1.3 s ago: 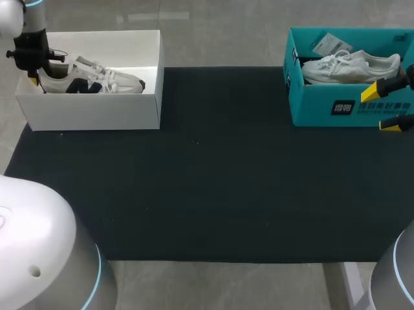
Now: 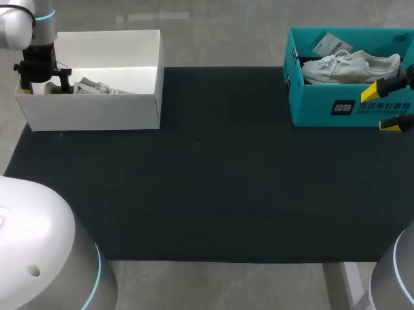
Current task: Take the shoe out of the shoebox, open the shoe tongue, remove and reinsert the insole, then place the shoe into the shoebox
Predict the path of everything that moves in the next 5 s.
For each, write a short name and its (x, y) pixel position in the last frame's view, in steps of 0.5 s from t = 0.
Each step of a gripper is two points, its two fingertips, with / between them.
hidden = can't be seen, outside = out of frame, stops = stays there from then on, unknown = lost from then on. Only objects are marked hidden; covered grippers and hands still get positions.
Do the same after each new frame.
robot's left gripper: (62, 98)/(34, 97) (64, 72)/(33, 74) (61, 33)/(29, 39) (59, 27)/(25, 29) stops
robot's right gripper: (361, 100)/(378, 125) (361, 100)/(378, 125) (361, 100)/(378, 125) (382, 103)/(409, 118) (404, 70)/outside (399, 54)/outside (403, 43)/outside (394, 43)/outside (383, 50)/(412, 53) (383, 63)/(411, 65) (379, 73)/(406, 76)

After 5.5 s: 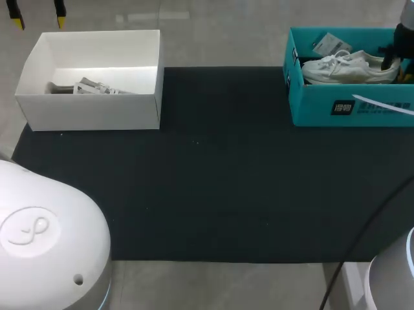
plain white sneaker: (351, 70) (356, 68) (358, 57) (360, 38) (363, 18) (361, 18) (356, 23) (340, 46) (321, 73) (313, 87) (294, 103)
robot's right gripper: (384, 78)/(402, 80) (396, 78)/(401, 79) (401, 67)/(406, 67) (403, 45)/(408, 46) outside outside outside (386, 57)/(392, 57) (373, 87)/(380, 87) (374, 87)/(381, 87) (357, 102)/(363, 102)

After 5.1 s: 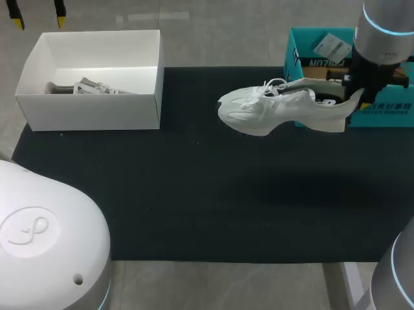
plain white sneaker: (289, 107) (261, 135) (253, 141) (241, 162) (243, 176) (245, 183) stops
robot's right gripper: (350, 106)/(356, 107) (321, 137)/(327, 138) (310, 145)/(316, 146) (297, 166)/(303, 167) (297, 180)/(303, 180) (297, 186)/(304, 187) (274, 152)/(307, 159) (268, 145)/(302, 145) (273, 146)/(300, 143) (283, 146)/(305, 135) (299, 147)/(313, 123)

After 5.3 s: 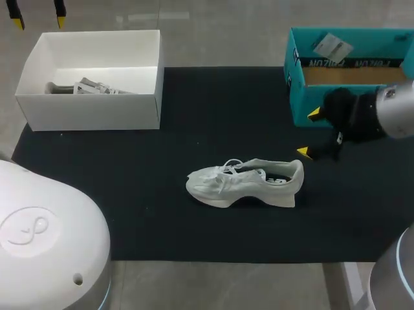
robot's left gripper: (59, 27)/(25, 29) (59, 27)/(25, 29) (59, 27)/(25, 29) (59, 27)/(25, 29) (59, 27)/(25, 29) (59, 27)/(25, 29) (59, 27)/(25, 29) (59, 27)/(25, 29) (59, 27)/(25, 29) (59, 27)/(25, 29) (76, 32)/(42, 36)
robot's right gripper: (302, 152)/(311, 122) (322, 170)/(325, 140) (319, 196)/(321, 166) (307, 192)/(307, 166) (294, 197)/(294, 174) (281, 200)/(281, 175) stops

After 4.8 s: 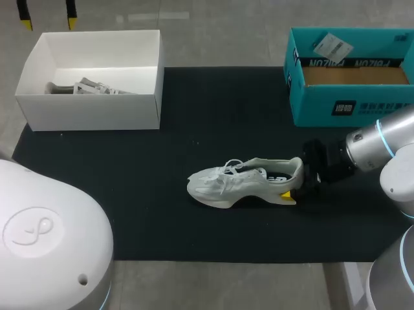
robot's left gripper: (68, 29)/(33, 31) (96, 36)/(66, 43) (115, 30)/(100, 47) (113, 30)/(101, 49) (125, 32)/(127, 53) (135, 36)/(153, 55) (160, 66)/(191, 78) (177, 98)/(206, 115) (181, 99)/(209, 117) (190, 102)/(224, 113) (206, 137)/(239, 147)

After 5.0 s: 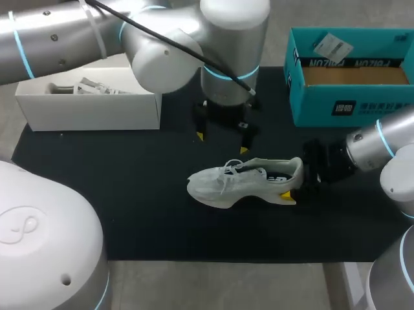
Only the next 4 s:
robot's left gripper: (206, 137)/(239, 147) (225, 152)/(257, 163) (238, 160)/(270, 171) (241, 163)/(272, 172) (232, 168)/(262, 177) (220, 165)/(251, 173) (220, 170)/(252, 175) (232, 170)/(255, 171) (241, 167)/(254, 167)

